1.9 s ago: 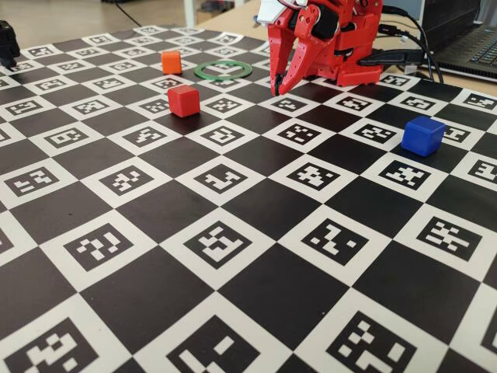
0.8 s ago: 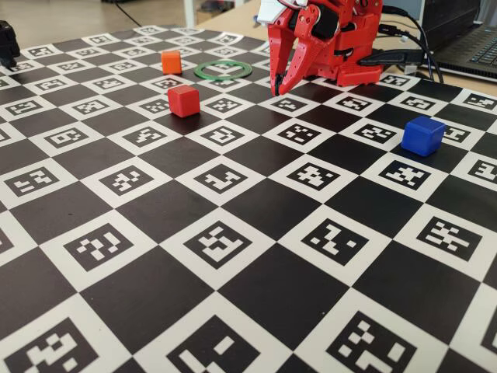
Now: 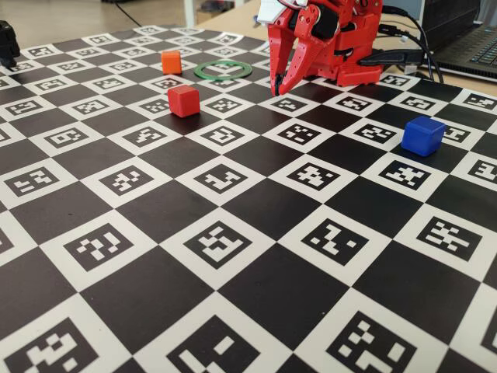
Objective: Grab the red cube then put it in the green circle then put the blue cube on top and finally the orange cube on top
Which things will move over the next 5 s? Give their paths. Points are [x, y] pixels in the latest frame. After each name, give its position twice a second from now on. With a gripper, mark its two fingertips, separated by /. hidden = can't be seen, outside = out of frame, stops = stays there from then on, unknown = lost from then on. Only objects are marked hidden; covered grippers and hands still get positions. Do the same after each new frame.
red robot gripper: [281, 94]/[275, 96] [281, 94]/[275, 96] [282, 95]/[276, 96] [284, 66]/[278, 68] [267, 42]/[263, 43] [236, 29]/[237, 29] [206, 15]/[210, 15] [173, 50]/[207, 48] [145, 90]/[207, 88] [142, 105]/[202, 101] [148, 109]/[202, 102]

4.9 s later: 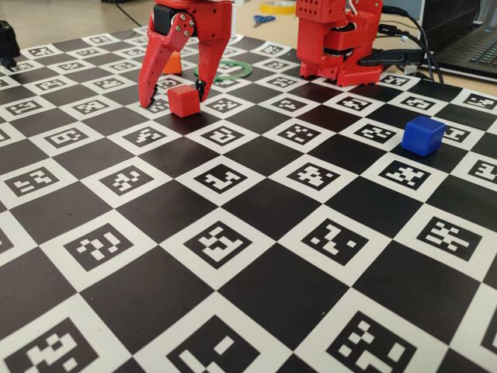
red cube: [184, 101] [184, 101] [186, 100] [186, 100] [200, 91] [196, 51] [202, 31] [207, 10] [221, 36] [223, 47] [224, 53]
red robot gripper: [145, 108]/[202, 102] [161, 111]/[201, 104] [170, 110]/[201, 104] [170, 110]/[201, 104] [184, 102]/[214, 94] [179, 61]/[211, 56] [187, 39]/[215, 34] [195, 18]/[220, 12] [210, 44]/[232, 37] [212, 55]/[233, 49] [213, 61]/[234, 55]

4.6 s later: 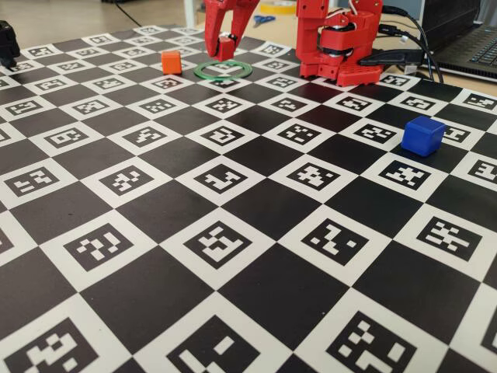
red cube: [223, 49] [224, 54] [225, 59] stops
red robot gripper: [212, 57]/[233, 51] [213, 62]/[234, 56] [215, 67]/[235, 61] [215, 69]/[235, 63] [206, 70]/[240, 65] [197, 62]/[240, 60] [192, 29]/[240, 30] outside outside outside outside

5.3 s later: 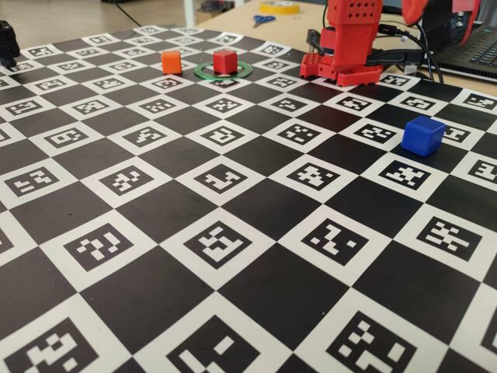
blue cube: [423, 136] [423, 136] [423, 136] [423, 136] [423, 137] [422, 137] [419, 139] [395, 121] [359, 90] [304, 56] [194, 14]
red robot gripper: [409, 24]/[455, 43] [404, 72]/[448, 78] [398, 121]/[442, 113] [400, 145]/[444, 132] [390, 154]/[436, 135] [394, 158]/[432, 136] [403, 159]/[429, 138] [382, 141]/[406, 122] [344, 110]/[370, 93] [287, 74]/[317, 61] [175, 27]/[208, 24]

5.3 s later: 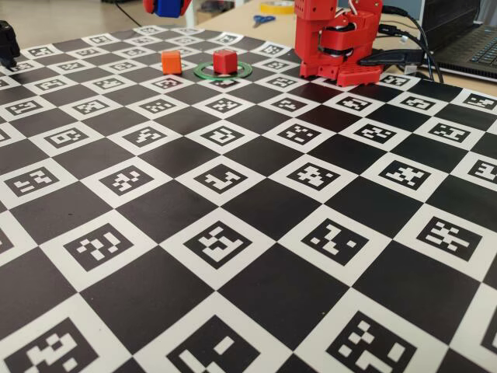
blue cube: [169, 4] [189, 0] [228, 9] [224, 26] [226, 37] [226, 41] stops
red robot gripper: [149, 13]/[182, 14] [174, 3]/[203, 2] [216, 20]/[238, 15] [213, 39]/[234, 33] [214, 49]/[236, 43] [215, 53]/[236, 46] [211, 54]/[237, 47] [200, 47]/[236, 41] [191, 28]/[233, 27] [181, 9]/[229, 13] [168, 9]/[220, 14]

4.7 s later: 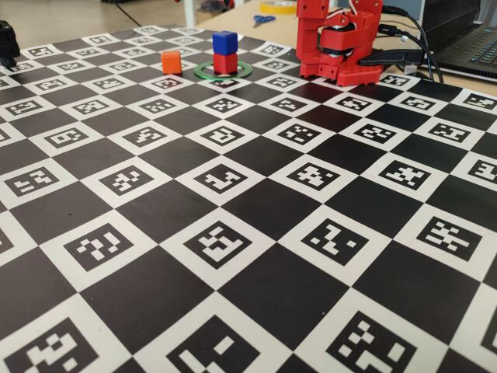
orange cube: [171, 62] [171, 62] [171, 62] [171, 62] [171, 62] [171, 62] [169, 62] [170, 62] [171, 62] [172, 56] [176, 31]
red robot gripper: [177, 2]/[228, 8] [163, 13]/[215, 19] [148, 25]/[202, 29] [140, 40]/[194, 43] [142, 60]/[192, 60] [137, 59]/[186, 61] [137, 61]/[186, 62] [145, 66]/[187, 66] [157, 69]/[187, 67] [158, 63]/[186, 62] [161, 37]/[190, 35]

